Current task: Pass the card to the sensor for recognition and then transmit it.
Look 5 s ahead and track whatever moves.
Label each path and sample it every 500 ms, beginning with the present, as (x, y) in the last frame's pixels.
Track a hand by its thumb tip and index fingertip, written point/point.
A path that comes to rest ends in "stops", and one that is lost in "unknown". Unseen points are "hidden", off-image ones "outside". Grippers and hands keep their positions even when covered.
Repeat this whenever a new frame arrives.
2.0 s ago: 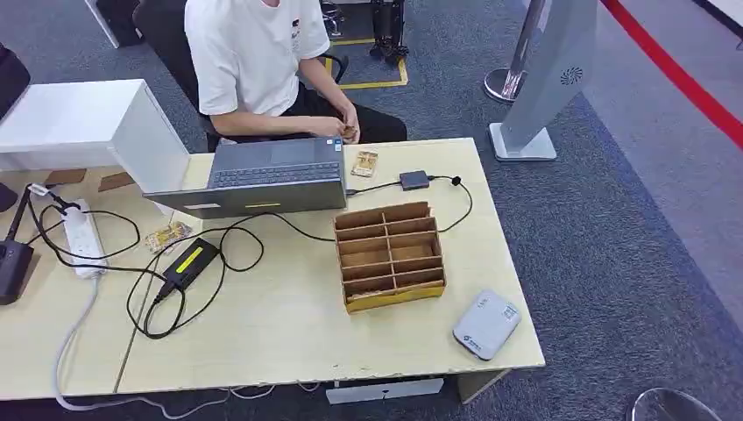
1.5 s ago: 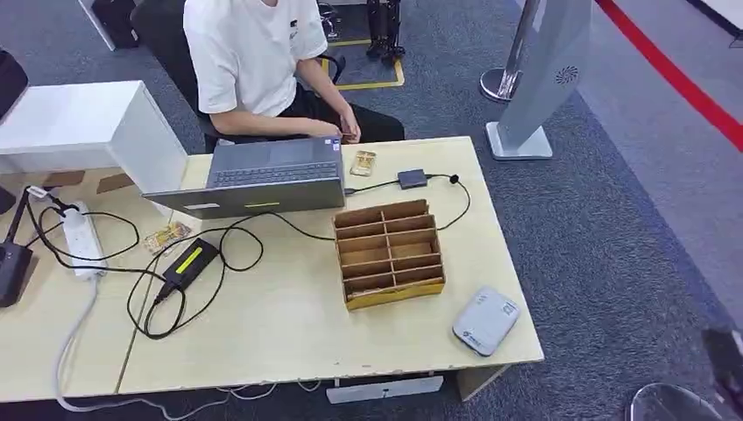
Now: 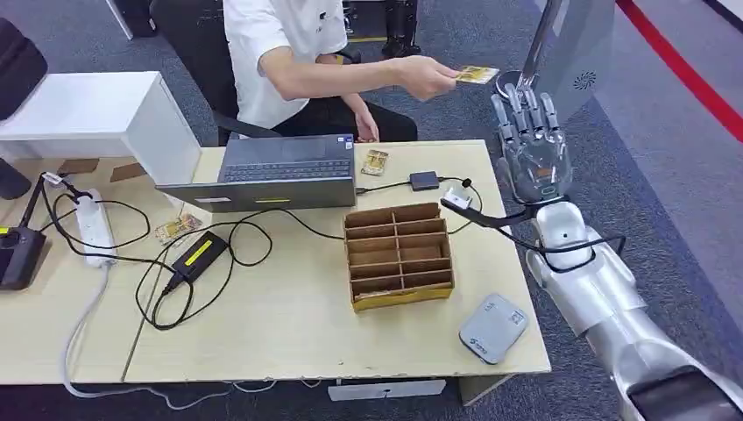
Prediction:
yellow printed card: (476, 74) (472, 109) (467, 143) (471, 153) (480, 151) (486, 174) (493, 230) (492, 273) (474, 295) (461, 313) (456, 287)
robot hand: (499, 160)/(495, 97) (488, 166)/(484, 98) (476, 171)/(473, 100) (478, 164)/(479, 118) (488, 156)/(493, 146) (493, 181)/(499, 171) (504, 241)/(506, 230) (502, 284)/(504, 272) (482, 306)/(481, 293) (468, 323)/(468, 311) (465, 298)/(465, 285)
human hand on the left: (461, 73)/(456, 83) (458, 105)/(452, 114) (454, 136)/(449, 145) (455, 140)/(455, 154) (440, 128)/(448, 148) (349, 121)/(358, 135) (315, 121)/(322, 134) (311, 124)/(316, 135) (313, 123)/(319, 135) (313, 123)/(319, 135) (325, 113)/(327, 122)
human hand on the right: (361, 128)/(373, 141) (359, 129)/(370, 141) (356, 130)/(368, 142) (355, 130)/(367, 141) (353, 128)/(365, 140) (342, 125)/(354, 136) (312, 122)/(322, 133) (305, 123)/(315, 134) (309, 122)/(318, 133) (309, 122)/(318, 133) (318, 123)/(327, 134)

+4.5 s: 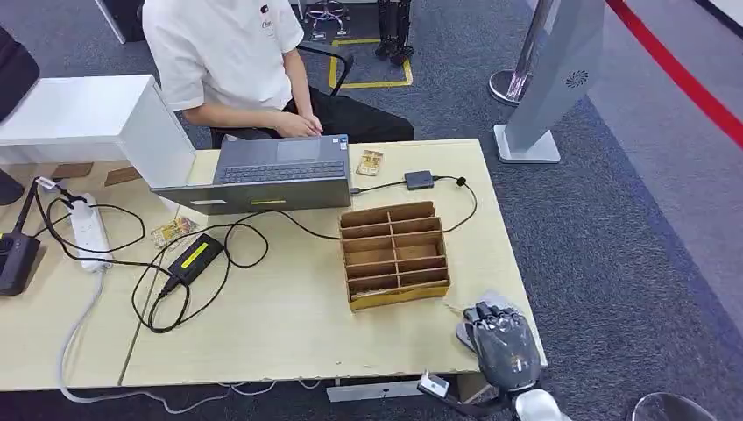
yellow printed card: (461, 313) (456, 287) (451, 261) (436, 232) (405, 197) (374, 163) stops
robot hand: (468, 323)/(468, 311) (465, 298)/(465, 285) (462, 273)/(462, 260) (450, 246)/(447, 225) (422, 216)/(414, 177) (394, 186)/(382, 129) (395, 213)/(395, 151) (404, 290)/(408, 235) (386, 353)/(384, 297) (362, 354)/(353, 295) (361, 337)/(351, 280)
human hand on the left: (313, 123)/(319, 135) (325, 113)/(327, 122) (337, 102)/(335, 110) (346, 103)/(344, 111) (352, 124)/(352, 133) (359, 144)/(361, 155) (345, 123)/(356, 141) (324, 115)/(336, 130) (318, 122)/(323, 134) stops
human hand on the right: (309, 122)/(318, 133) (318, 123)/(327, 134) (328, 124)/(337, 136) (336, 126)/(346, 138) (344, 128)/(355, 140) (353, 131)/(364, 142) (351, 130)/(364, 141) (323, 119)/(336, 131) (313, 120)/(325, 130) stops

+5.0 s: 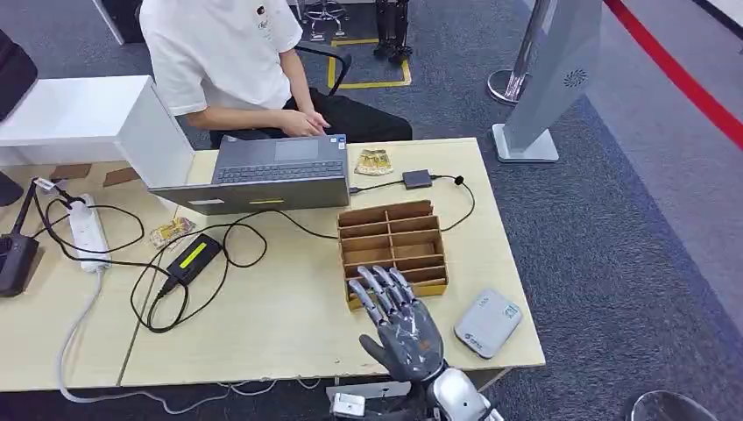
robot hand: (361, 337)/(351, 280) (373, 326)/(362, 269) (375, 321)/(367, 263) (375, 317)/(369, 258) (376, 315)/(372, 255) (383, 313)/(380, 252) (378, 313)/(374, 252) (369, 314)/(363, 255) (366, 316)/(360, 257) (362, 319)/(356, 259) (359, 321)/(352, 262)
human hand on the right: (313, 120)/(326, 130) (313, 120)/(326, 130) (314, 119)/(327, 130) (290, 72)/(301, 77) (254, 1)/(261, 0) outside outside outside outside outside outside

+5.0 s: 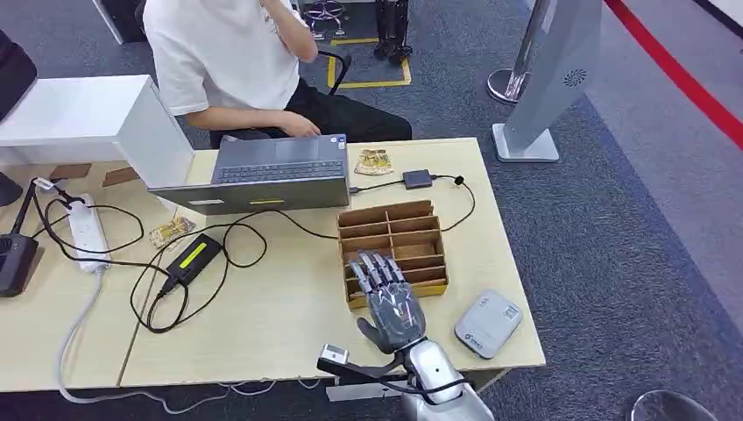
yellow printed card: (370, 295) (370, 295) (370, 295) hidden hidden hidden hidden hidden hidden (367, 155) (370, 157)
robot hand: (359, 321)/(352, 262) (361, 320)/(355, 263) (362, 315)/(357, 268) (365, 304)/(361, 287) (366, 298)/(363, 282) (364, 272)/(362, 257) (363, 212)/(361, 196) (366, 161)/(362, 146) (370, 155)/(365, 139) (390, 174)/(381, 118) (480, 224)/(477, 161)
human hand on the left: (313, 126)/(319, 135) (313, 126)/(319, 135) (313, 126)/(319, 135) (313, 126)/(319, 135) (313, 126)/(319, 135) (313, 126)/(319, 135) (324, 112)/(325, 121) (348, 105)/(353, 133) (370, 131)/(371, 156) (365, 144)/(362, 154) (343, 126)/(342, 132)

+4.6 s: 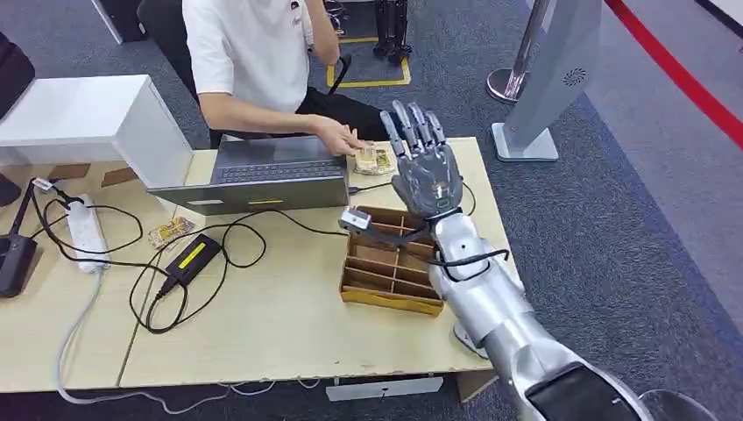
robot hand: (395, 179)/(384, 113) (502, 236)/(500, 173) (608, 292)/(615, 233) (715, 349)/(730, 293) outside outside outside outside outside outside outside
human hand on the left: (363, 145)/(360, 153) (337, 121)/(338, 127) (312, 97)/(316, 101) (286, 73)/(294, 74) (284, 72)/(293, 72) (282, 73)/(290, 72) (281, 76)/(289, 76) (276, 83)/(284, 87) (276, 85)/(286, 88) (281, 81)/(291, 81) (283, 79)/(292, 78)
human hand on the right: outside outside outside (232, 2)/(238, 0) (232, 5)/(236, 0) (223, 5)/(228, 2) (230, 19)/(235, 18) (272, 77)/(278, 83) (269, 76)/(269, 85) (264, 59)/(260, 62) (262, 48)/(257, 47)

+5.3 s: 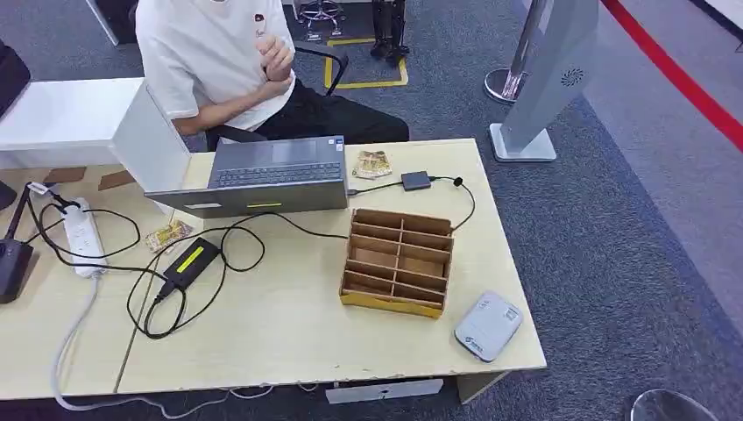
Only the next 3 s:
human hand on the right: (260, 45)/(257, 41) (237, 3)/(241, 0) (224, 3)/(228, 0) (217, 3)/(222, 0) stops

